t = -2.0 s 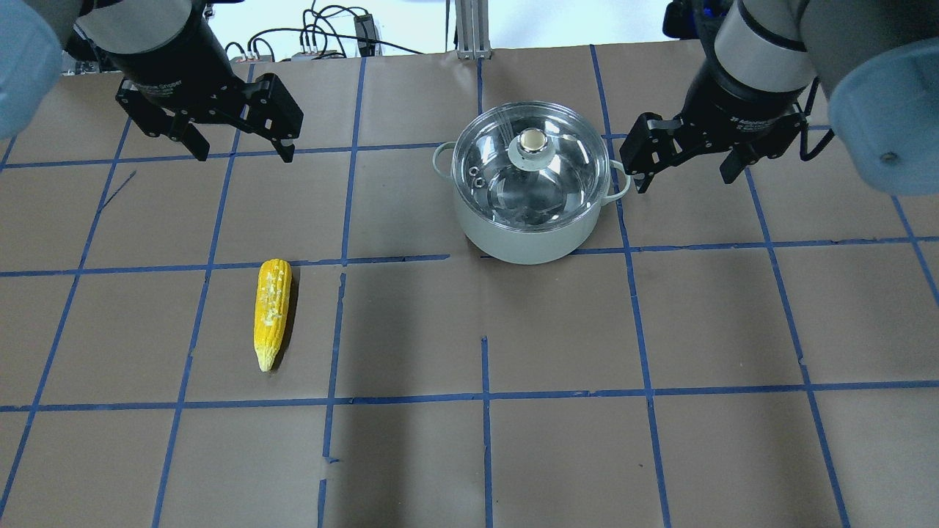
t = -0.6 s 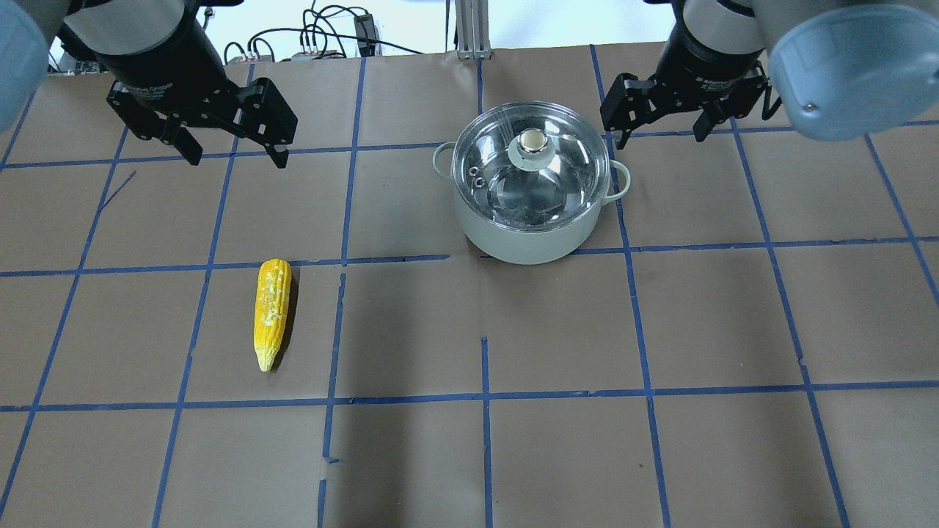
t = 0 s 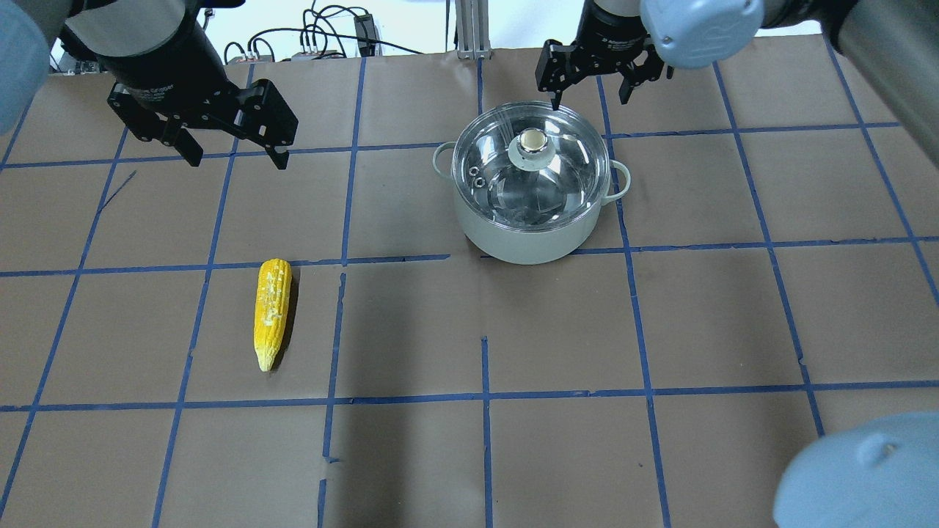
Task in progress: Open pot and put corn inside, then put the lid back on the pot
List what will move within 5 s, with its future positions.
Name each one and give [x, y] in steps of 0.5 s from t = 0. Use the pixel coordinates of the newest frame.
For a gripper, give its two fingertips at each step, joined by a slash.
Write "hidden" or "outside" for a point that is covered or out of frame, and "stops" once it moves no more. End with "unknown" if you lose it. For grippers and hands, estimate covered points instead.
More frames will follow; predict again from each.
glass pot lid: [531, 166] [531, 166] [531, 166] [532, 166] [536, 166] [573, 125] [664, 81] [720, 79] [723, 108] [743, 145] [750, 164]
robot's left gripper: [202, 160]/[281, 162] [202, 162]/[281, 164] [201, 161]/[281, 164] [202, 163]/[281, 165] [202, 163]/[281, 165] [202, 163]/[281, 165] [218, 185]/[290, 188] [222, 229]/[279, 231] [234, 279]/[285, 279] [248, 298]/[295, 298] [264, 287]/[284, 287]
robot's right gripper: [555, 109]/[618, 105] [511, 128]/[566, 123] [507, 142]/[560, 137] [511, 148]/[556, 143] [519, 149]/[548, 145] [539, 106]/[572, 101] [660, 39]/[699, 32] [704, 46]/[745, 40] [708, 78]/[747, 74] [739, 123]/[777, 121] [734, 145]/[771, 143]

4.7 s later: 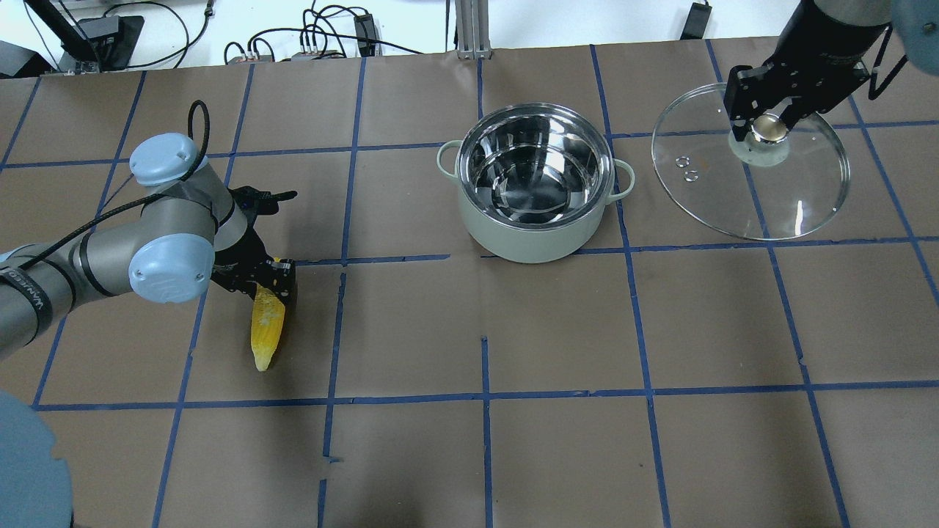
glass pot lid: [751, 161] [750, 165] [749, 168] [748, 170] [747, 171] [747, 172] [745, 172] [713, 155] [660, 160] [603, 169] [546, 177]
yellow corn cob: [268, 315] [275, 283] [351, 215] [420, 174] [466, 176] [511, 179] stops
robot's left gripper: [257, 298]/[289, 298] [271, 265]/[286, 266] [337, 183]/[353, 183] [434, 130]/[449, 128] [496, 139]/[510, 138] [501, 154]/[531, 152] [451, 128]/[508, 124] [287, 118]/[350, 121] [179, 171]/[257, 173] [178, 161]/[258, 161] [196, 143]/[275, 146]
robot's right gripper: [735, 139]/[772, 137] [734, 146]/[771, 144] [733, 148]/[770, 146] [731, 152]/[767, 150] [730, 152]/[766, 150] [730, 152]/[766, 150] [729, 151]/[765, 149] [702, 136]/[740, 134] [619, 148]/[655, 148] [546, 174]/[579, 174] [531, 161]/[563, 160]

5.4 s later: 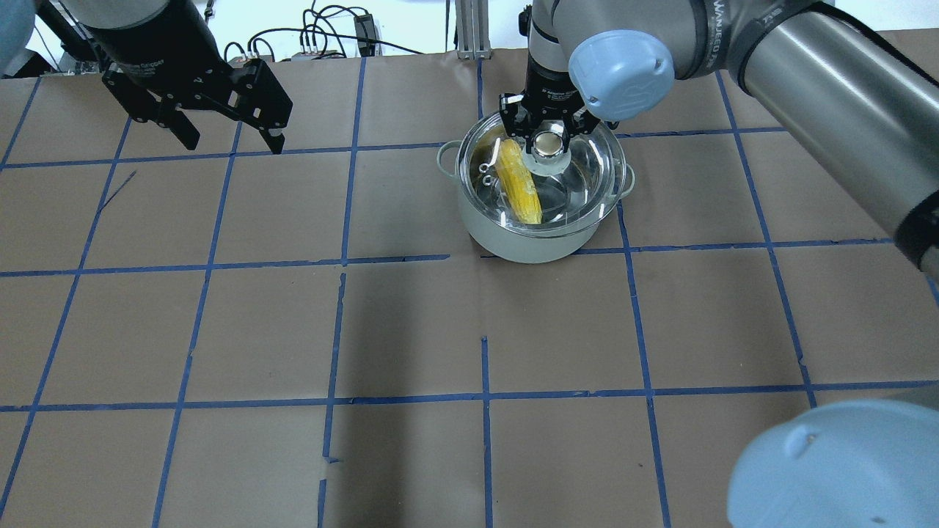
robot's left gripper: [199, 144]/[277, 146] [197, 141]/[276, 145] [200, 142]/[277, 145] [200, 144]/[278, 147] [200, 144]/[278, 147] [201, 145]/[278, 148] [201, 145]/[279, 148] [201, 145]/[279, 148] [200, 145]/[278, 148] [196, 145]/[274, 148] [179, 151]/[259, 155]
robot's right gripper: [528, 152]/[560, 152] [525, 148]/[556, 148] [523, 145]/[553, 145] [520, 141]/[550, 141] [520, 146]/[551, 145] [517, 149]/[547, 148] [513, 147]/[552, 146] [536, 99]/[595, 97] [591, 85]/[657, 83] [639, 125]/[716, 121] [652, 179]/[735, 174]

